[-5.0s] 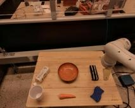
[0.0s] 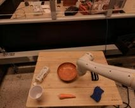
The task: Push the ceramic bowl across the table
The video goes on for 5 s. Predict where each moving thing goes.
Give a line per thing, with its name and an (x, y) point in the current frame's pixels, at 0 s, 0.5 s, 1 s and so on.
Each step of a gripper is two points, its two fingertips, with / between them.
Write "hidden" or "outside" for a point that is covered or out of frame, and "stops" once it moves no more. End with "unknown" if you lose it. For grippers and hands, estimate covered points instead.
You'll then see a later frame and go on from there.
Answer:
orange ceramic bowl: (67, 72) (65, 70) (63, 68) (61, 66) (58, 65) (57, 63) (57, 63) stops
robot's right gripper: (77, 77)/(77, 76) (74, 76)/(74, 75) (71, 75)/(71, 74) (68, 74)/(67, 73) (66, 73)/(65, 72) (65, 73)/(63, 70) (67, 75)/(61, 66) (67, 74)/(61, 63) stops

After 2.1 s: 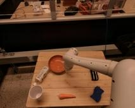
robot's right gripper: (66, 72)/(65, 71) (65, 73)/(63, 69) (67, 75)/(61, 64) (67, 74)/(61, 63) stops

